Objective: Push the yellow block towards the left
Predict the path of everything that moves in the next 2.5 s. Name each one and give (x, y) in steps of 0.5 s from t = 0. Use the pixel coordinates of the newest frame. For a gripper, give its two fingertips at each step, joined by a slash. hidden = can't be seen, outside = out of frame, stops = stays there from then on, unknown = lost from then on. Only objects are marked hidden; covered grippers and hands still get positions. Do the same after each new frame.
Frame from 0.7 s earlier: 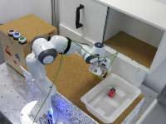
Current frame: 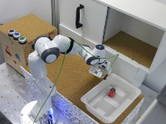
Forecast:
yellow block: hidden hidden hidden (93, 72) (92, 72) (89, 70)
gripper: (101, 73)/(100, 73) (99, 72)/(99, 72) (98, 70)/(98, 70) (97, 71)/(97, 71) (95, 70)/(95, 70) (93, 69)/(93, 68)

